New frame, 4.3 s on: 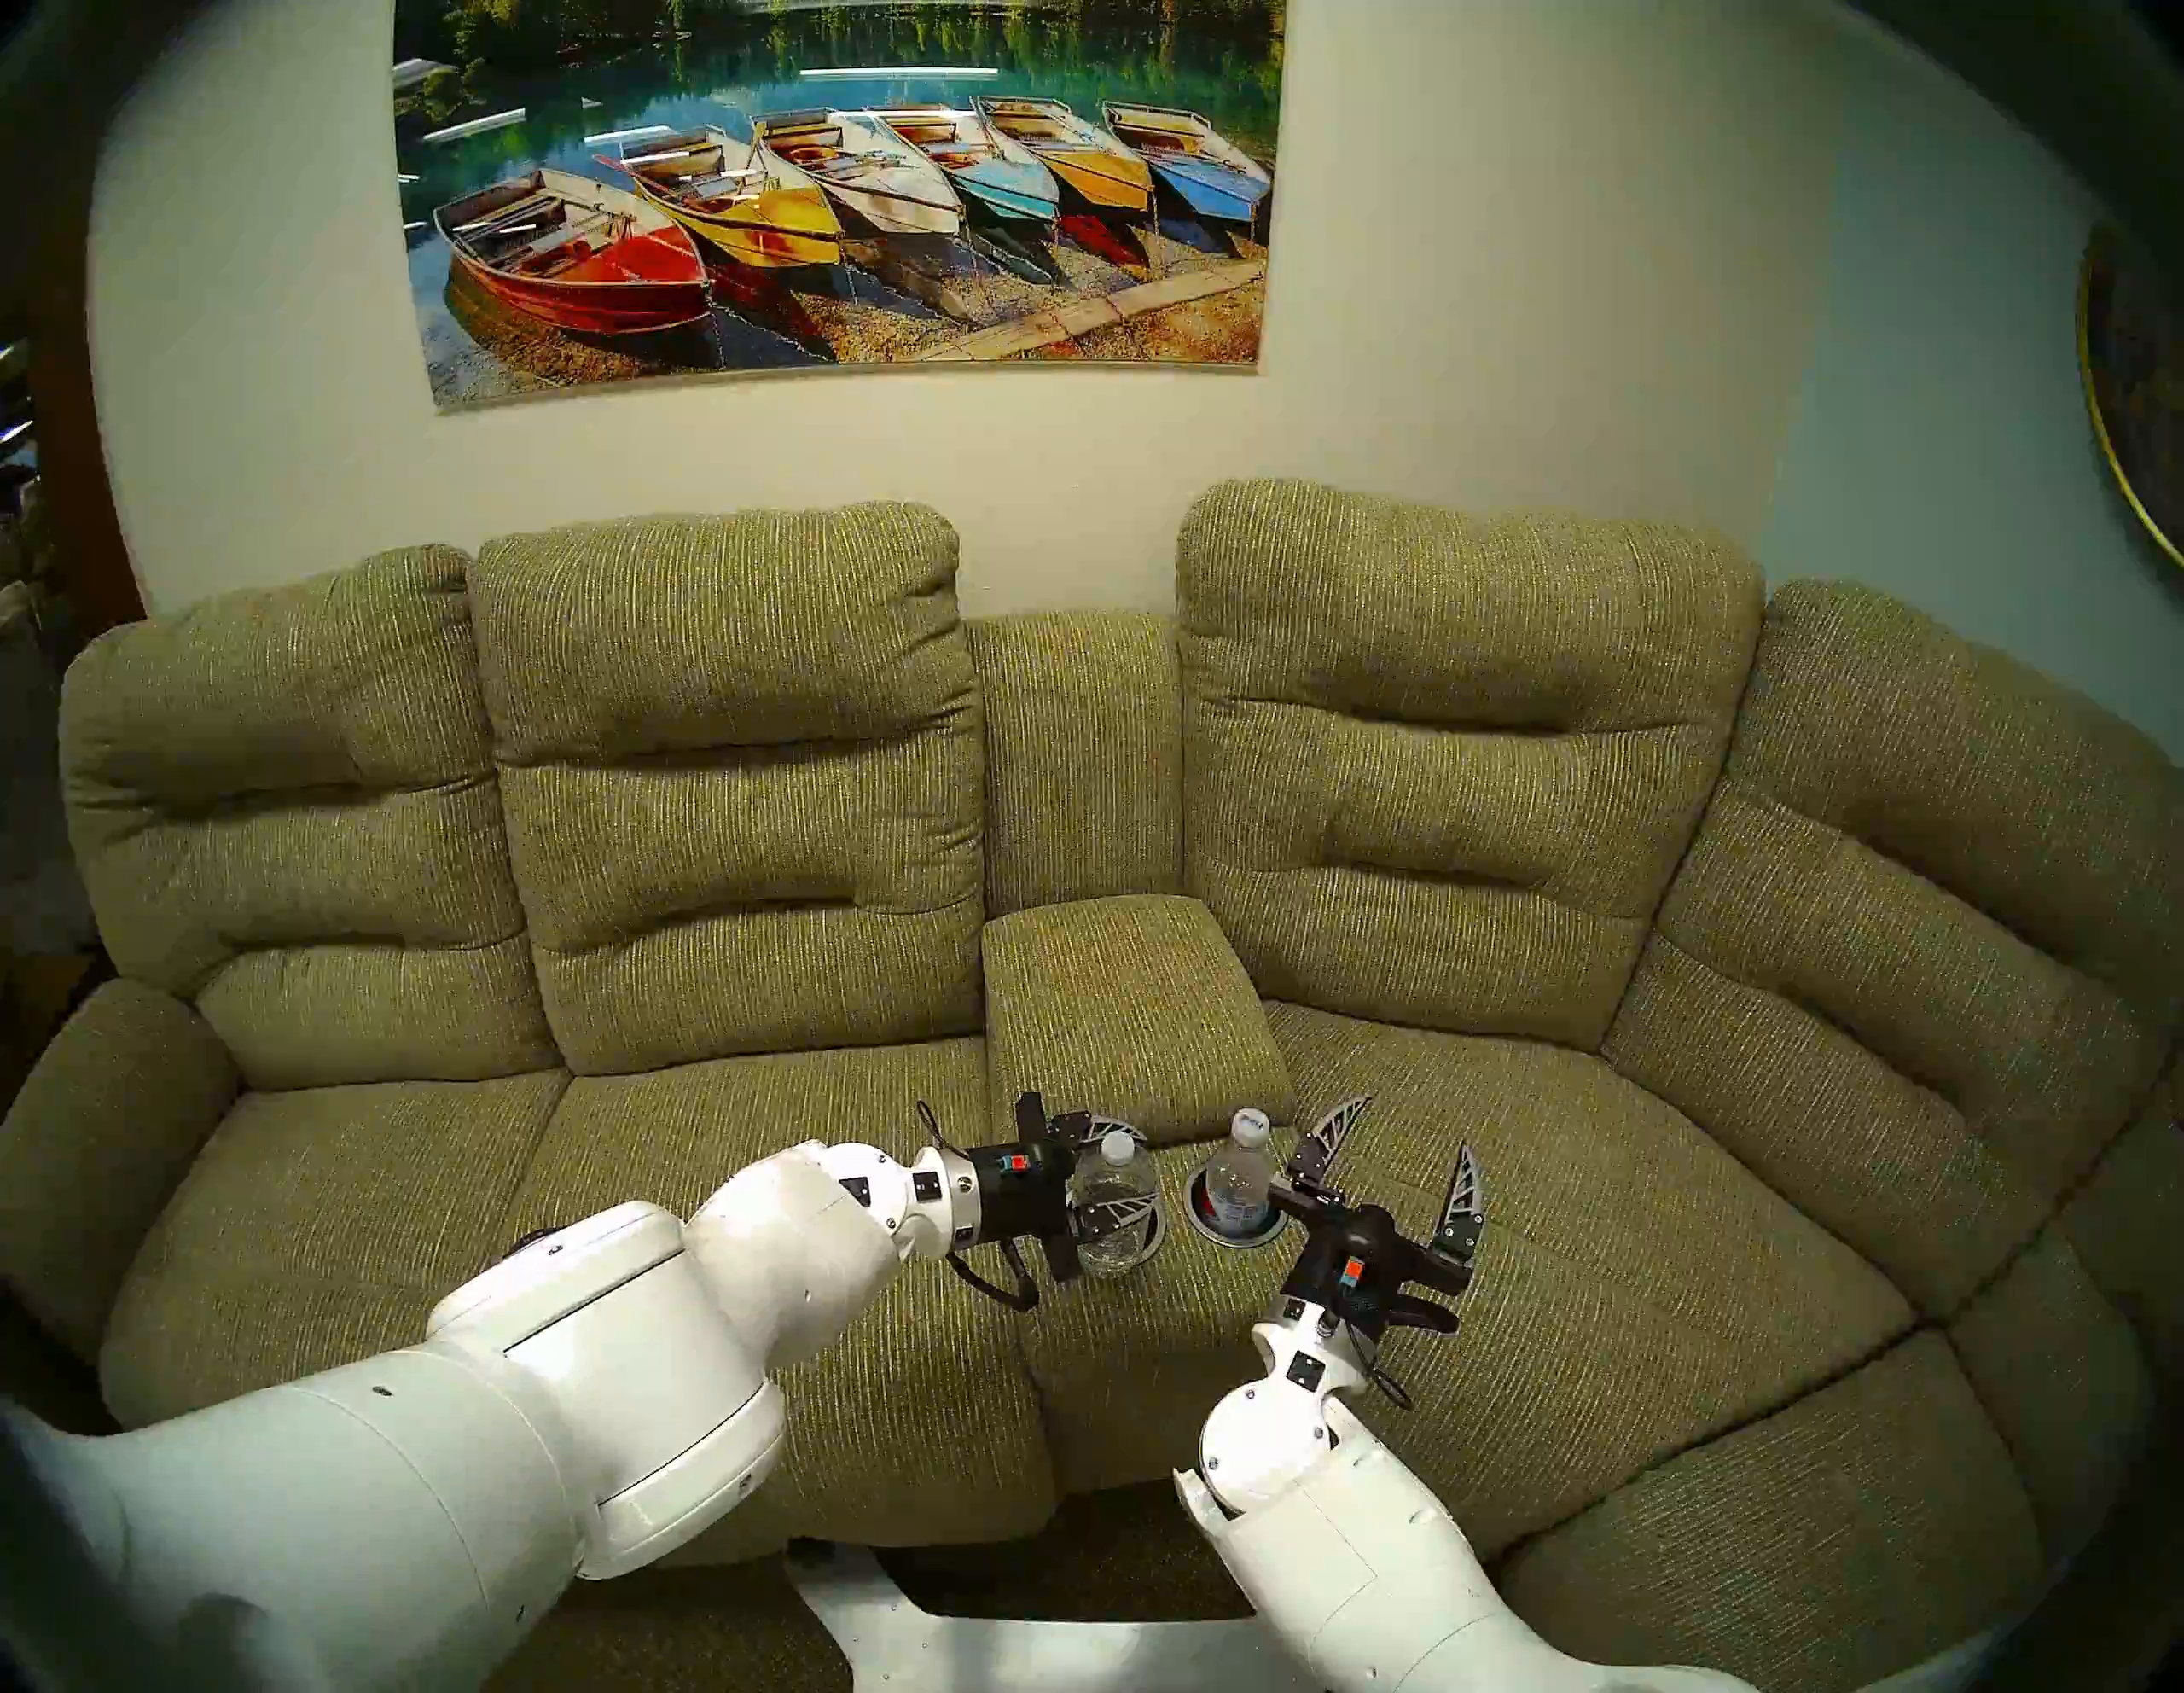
robot's left gripper: (1147, 1138)/(1165, 1200) (1150, 1142)/(1163, 1189) (1149, 1146)/(1160, 1191) (1153, 1180)/(1162, 1225) (1134, 1233)/(1137, 1274) (1128, 1234)/(1129, 1275) (1109, 1208)/(1109, 1300) (1110, 1189)/(1111, 1280) (1127, 1148)/(1131, 1240) (1063, 1153)/(1058, 1248) (1022, 1193)/(1014, 1290)

